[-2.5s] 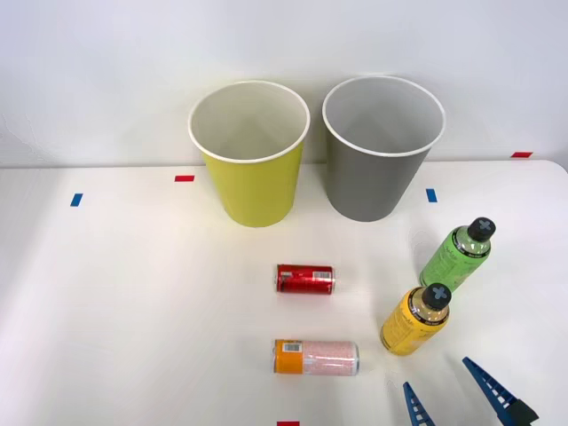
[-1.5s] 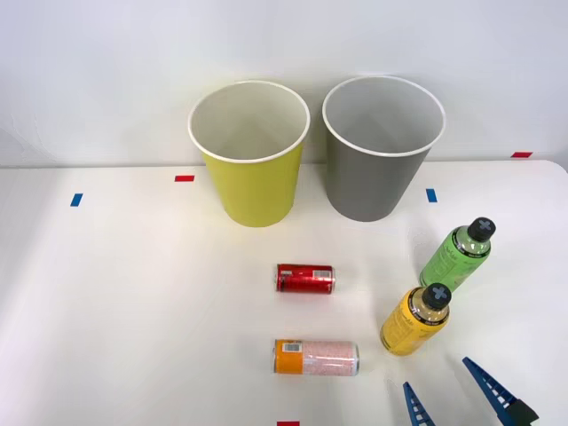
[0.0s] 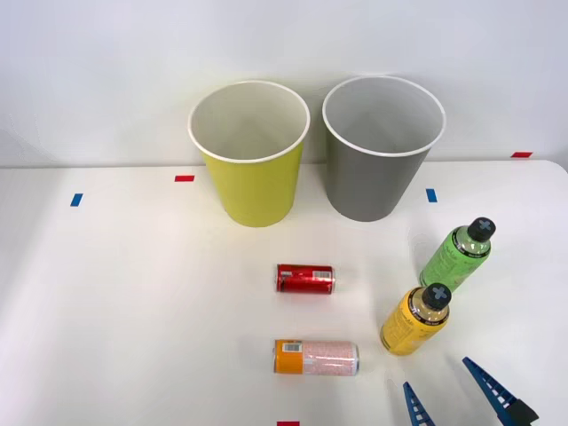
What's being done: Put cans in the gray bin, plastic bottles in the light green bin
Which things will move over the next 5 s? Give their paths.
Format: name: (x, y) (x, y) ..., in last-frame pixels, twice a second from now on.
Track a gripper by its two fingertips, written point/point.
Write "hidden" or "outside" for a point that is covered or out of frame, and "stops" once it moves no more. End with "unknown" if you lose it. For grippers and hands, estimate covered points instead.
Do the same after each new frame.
yellow plastic bottle with black cap: (415, 320) (415, 320) (415, 320) (415, 320) (415, 320) (415, 320) (415, 320) (415, 320) (415, 320) (411, 312) (407, 306)
robot's right gripper: (410, 386)/(464, 363) (410, 391)/(464, 369) (432, 377)/(491, 352) (426, 372)/(489, 351) (420, 361)/(481, 336) (411, 352)/(471, 328) (397, 329)/(454, 305) (382, 317)/(439, 295) (375, 306)/(431, 285) (391, 290)/(410, 283) (390, 285)/(401, 280)

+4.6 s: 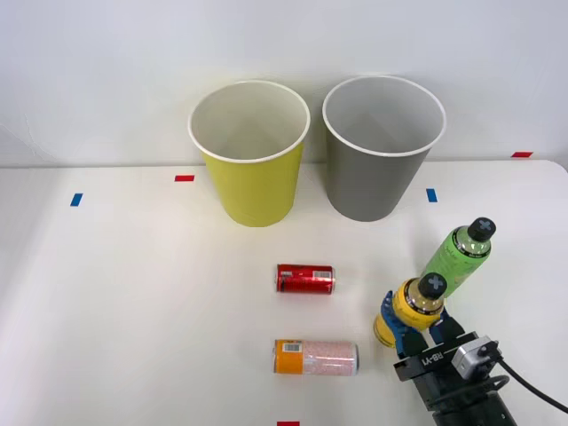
yellow plastic bottle with black cap: (410, 311) (407, 300) (402, 254) (377, 180) (319, 98) (271, 54) (266, 81) (265, 114) (263, 147) (269, 149) (271, 149)
robot's right gripper: (394, 289)/(407, 284) (386, 280)/(398, 275) (384, 236)/(397, 230) (351, 158)/(363, 151) (289, 76)/(303, 70) (246, 30)/(259, 26) (213, 34)/(225, 30) (199, 40)/(240, 25) (189, 38)/(249, 13) (227, 58)/(293, 37) (324, 121)/(386, 103)

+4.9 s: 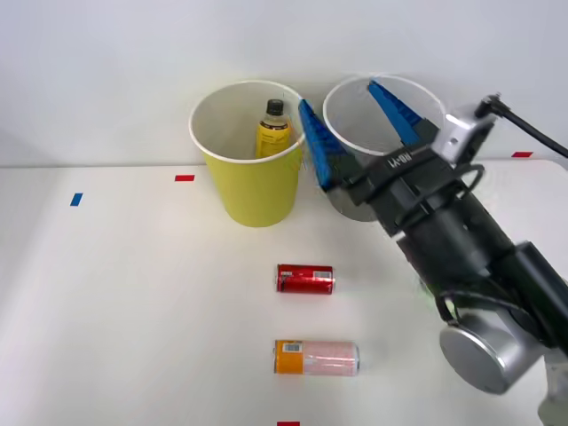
yellow plastic bottle with black cap: (272, 149) (264, 147) (257, 146) (258, 146) (265, 147) (270, 148) (267, 147) (261, 147) (258, 146) (262, 147) (266, 147)
robot's right gripper: (311, 109)/(374, 92) (408, 198)/(469, 183) (476, 252)/(539, 251) (482, 289)/(545, 297) (481, 313)/(543, 316) (488, 313)/(553, 315) (466, 321)/(525, 313) (456, 340)/(513, 327) (460, 364)/(517, 349) (448, 385)/(502, 373) (458, 402)/(512, 392)

